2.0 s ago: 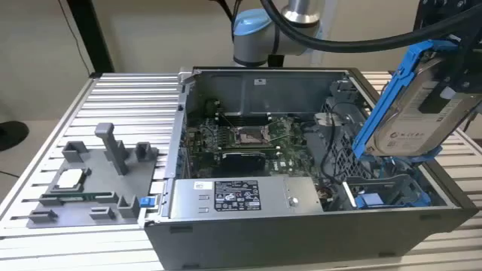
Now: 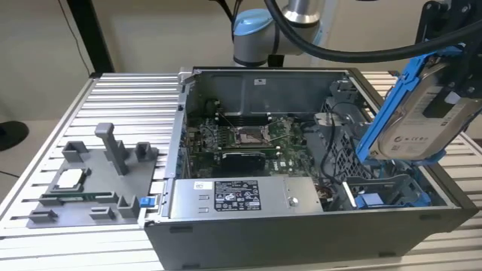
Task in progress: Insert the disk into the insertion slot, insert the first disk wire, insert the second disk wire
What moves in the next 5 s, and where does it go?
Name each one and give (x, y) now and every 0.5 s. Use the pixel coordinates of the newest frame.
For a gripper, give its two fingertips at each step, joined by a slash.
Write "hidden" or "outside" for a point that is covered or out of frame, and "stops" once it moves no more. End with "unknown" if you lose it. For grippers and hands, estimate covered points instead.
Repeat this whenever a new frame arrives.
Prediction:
hard disk in blue caddy: (425, 107) (428, 114) (427, 118) (426, 122) (424, 126) (419, 132) (417, 136) (414, 139) (413, 141) (411, 145) (409, 147)
gripper: (426, 109)/(426, 109) (429, 115)/(429, 115) (428, 122)/(428, 122) (428, 123)/(428, 123) (425, 128)/(425, 128) (420, 132)/(420, 132) (416, 136)/(416, 136) (413, 139)/(413, 139) (412, 141)/(412, 141) (410, 144)/(410, 144) (409, 146)/(409, 146)

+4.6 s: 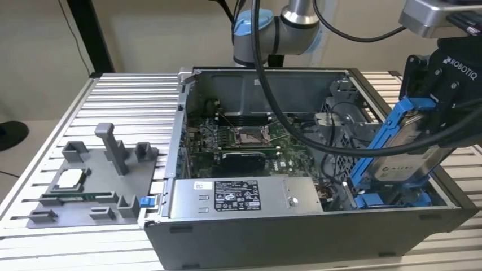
hard disk in blue caddy: (410, 145) (409, 148) (408, 150) (406, 152) (404, 154) (402, 157) (399, 161) (396, 165) (384, 182) (371, 199) (366, 205)
gripper: (410, 144)/(410, 144) (408, 147)/(408, 147) (407, 149)/(407, 149) (406, 151)/(406, 151) (405, 153)/(405, 153) (402, 155)/(402, 155) (399, 159)/(399, 159) (396, 163)/(396, 163) (396, 163)/(396, 163) (387, 134)/(420, 181) (390, 128)/(425, 175)

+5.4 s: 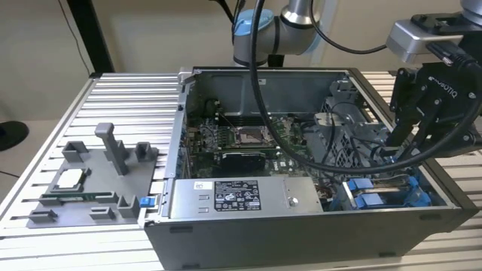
gripper: (388, 125)/(422, 171) (386, 124)/(419, 169) (385, 125)/(418, 170) (383, 123)/(414, 168) (382, 123)/(412, 168) (381, 123)/(412, 168) (380, 123)/(411, 168) (380, 123)/(410, 168) (389, 149)/(389, 149) stops

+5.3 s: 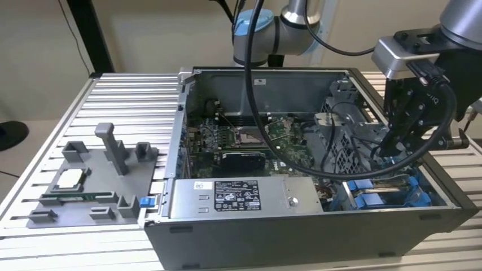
gripper: (390, 149)/(390, 149) (396, 151)/(396, 151) (399, 153)/(399, 153) (401, 156)/(401, 156) (402, 157)/(402, 157) (401, 158)/(401, 158) (400, 160)/(400, 160) (401, 164)/(401, 164) (401, 167)/(401, 167) stops

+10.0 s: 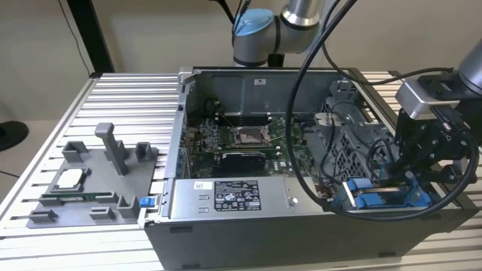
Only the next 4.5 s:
gripper: (398, 175)/(398, 175) (397, 176)/(397, 176) (395, 178)/(395, 178) (387, 153)/(415, 198) (387, 152)/(415, 198) (388, 151)/(416, 197) (390, 147)/(419, 193) (393, 143)/(423, 189) (394, 140)/(425, 186) (396, 138)/(427, 184)

